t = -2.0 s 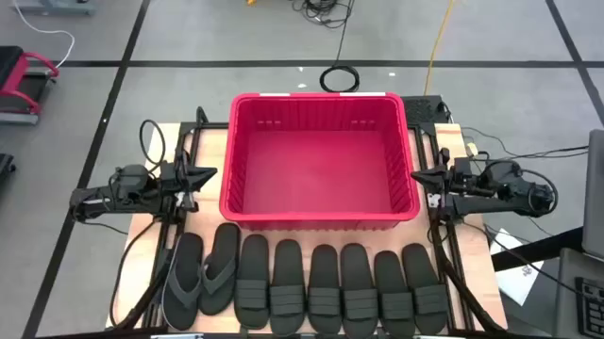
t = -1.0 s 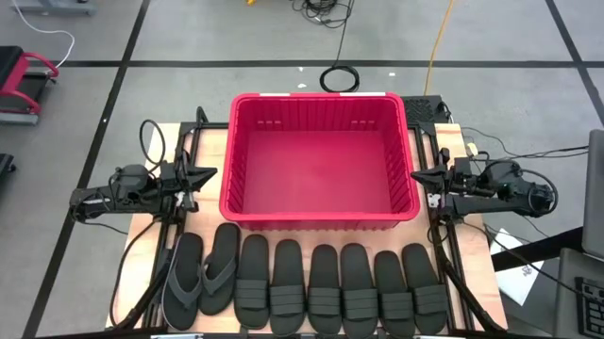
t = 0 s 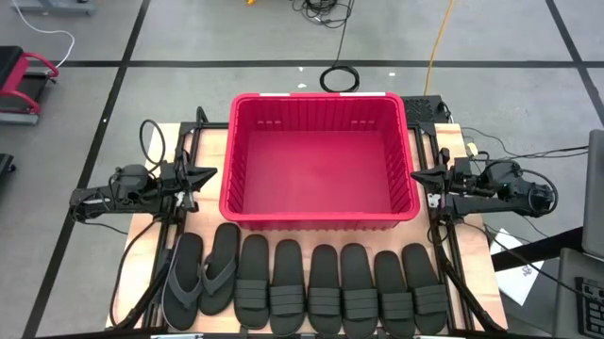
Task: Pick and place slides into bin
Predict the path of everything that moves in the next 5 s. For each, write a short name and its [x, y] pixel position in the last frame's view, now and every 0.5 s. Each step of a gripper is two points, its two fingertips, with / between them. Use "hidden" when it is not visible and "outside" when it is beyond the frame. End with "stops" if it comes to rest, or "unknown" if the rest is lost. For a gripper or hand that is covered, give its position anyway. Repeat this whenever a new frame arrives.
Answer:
robot's right gripper: [410, 175]/[410, 175] [410, 175]/[410, 175] [412, 176]/[412, 176] [387, 167]/[388, 160] [414, 231]/[409, 225] [457, 255]/[442, 245] [442, 284]/[428, 274] [429, 296]/[419, 285] [435, 301]/[425, 292] [433, 304]/[433, 303] [440, 307]/[440, 307]

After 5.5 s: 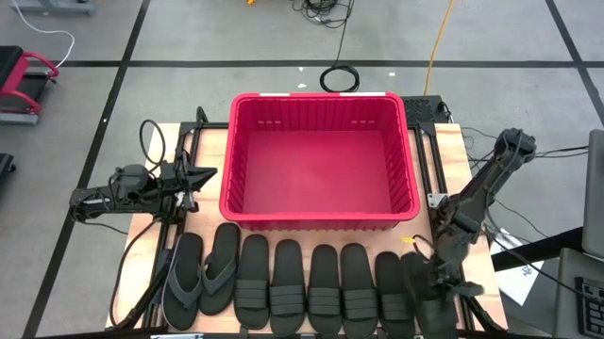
black slide sandal: [428, 299] [415, 286] [402, 273] [390, 253] [382, 205] [374, 157] [375, 154] [374, 160] stops
robot's right gripper: [446, 314]/[446, 314] [442, 323]/[442, 323] [428, 318]/[428, 318] [400, 266]/[399, 266] [407, 249]/[407, 249] [380, 179]/[380, 178] [374, 160]/[374, 160] [372, 176]/[372, 176] [368, 177]/[368, 176] [368, 167]/[368, 167] [376, 168]/[376, 168]

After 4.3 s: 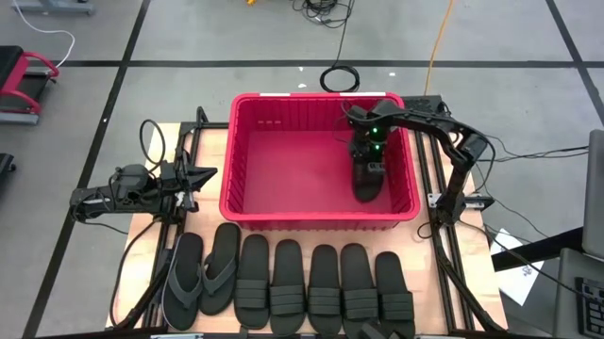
black slide sandal: [368, 166] [368, 163] [374, 160] [375, 156] [376, 163] [377, 170] [379, 176] [381, 183] [381, 182] [380, 177] [379, 172]
robot's right gripper: [368, 171]/[368, 171] [371, 168]/[371, 168] [377, 164]/[377, 164] [378, 163]/[378, 163] [379, 167]/[379, 166] [379, 177]/[379, 177] [380, 185]/[380, 185] [379, 188]/[379, 188] [381, 179]/[381, 179] [380, 174]/[380, 174] [379, 176]/[379, 172]

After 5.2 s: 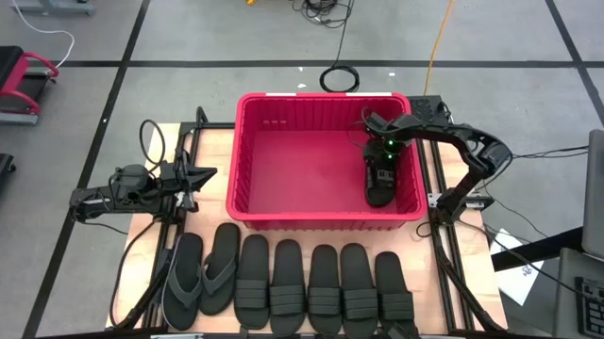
robot's right gripper: [379, 176]/[379, 169] [373, 173]/[373, 164] [380, 176]/[380, 167] [381, 174]/[381, 164] [383, 168]/[383, 158] [381, 160]/[381, 149] [359, 158]/[359, 158] [356, 154]/[356, 154] [357, 159]/[357, 159] stops

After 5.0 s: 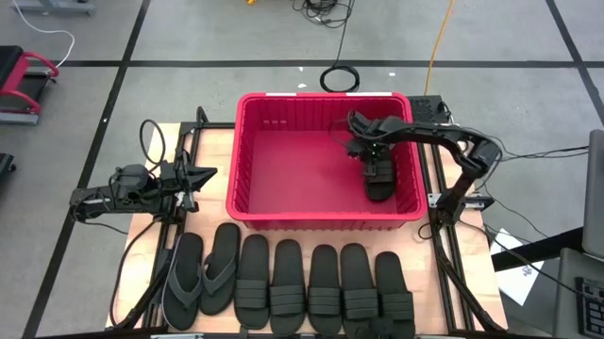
robot's right gripper: [360, 158]/[360, 158] [354, 153]/[354, 153] [379, 163]/[379, 162] [410, 185]/[410, 185] [426, 206]/[421, 199] [432, 233]/[416, 218] [431, 272]/[412, 263] [434, 283]/[416, 273] [392, 302]/[382, 289] [400, 308]/[394, 296] [403, 307]/[397, 296]

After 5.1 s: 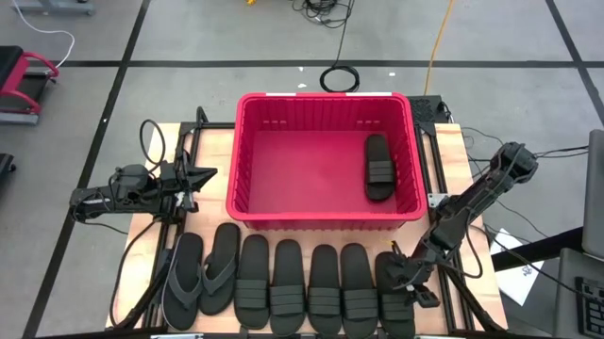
black slide sandal: [394, 295] [394, 295] [398, 306] [402, 319] [390, 275] [374, 217] [356, 163] [334, 134] [341, 144] [345, 151] [348, 156]
robot's right gripper: [406, 308]/[399, 297] [403, 308]/[397, 298] [401, 308]/[400, 308] [419, 335]/[419, 335] [403, 323]/[403, 323] [371, 216]/[371, 215] [361, 174]/[360, 174] [338, 147]/[338, 147] [344, 156]/[344, 155] [345, 163]/[345, 163] [347, 169]/[347, 169]

